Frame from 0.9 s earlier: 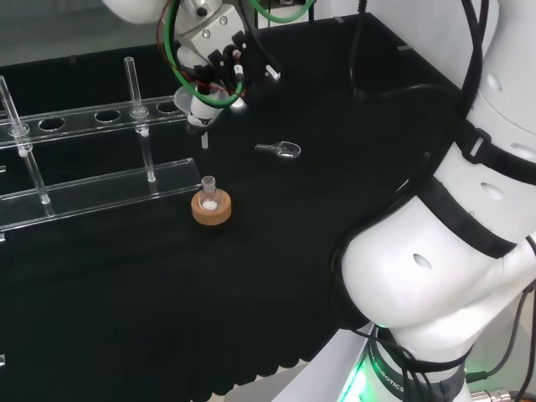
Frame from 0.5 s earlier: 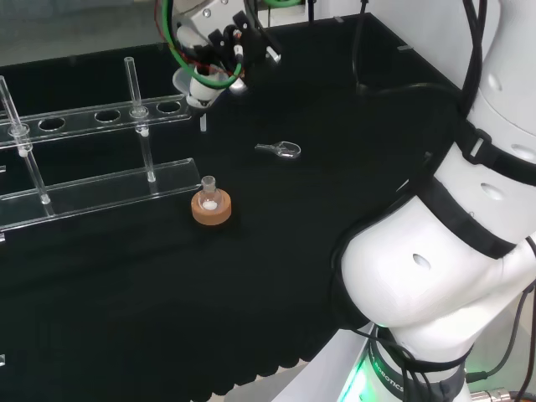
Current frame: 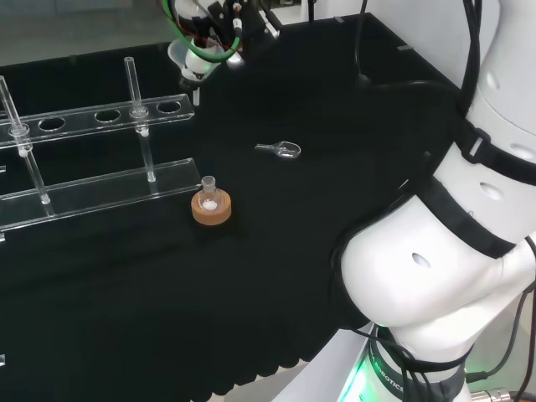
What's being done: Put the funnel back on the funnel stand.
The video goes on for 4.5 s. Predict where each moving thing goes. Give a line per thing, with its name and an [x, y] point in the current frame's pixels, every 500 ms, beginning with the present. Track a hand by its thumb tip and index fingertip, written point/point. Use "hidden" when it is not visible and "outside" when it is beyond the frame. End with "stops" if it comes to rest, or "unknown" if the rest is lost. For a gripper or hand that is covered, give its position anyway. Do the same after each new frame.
translucent plastic funnel: [193, 66] [176, 47] [173, 50] [169, 64] [166, 76] [168, 84] [168, 94] [167, 102] stops
robot hand: [187, 85]/[209, 68] [170, 67]/[192, 49] [167, 69]/[189, 51] [162, 81]/[184, 63] [159, 91]/[180, 73] [161, 101]/[183, 78] [163, 104]/[186, 81] [165, 101]/[189, 80] [166, 85]/[198, 66] [168, 69]/[208, 52]

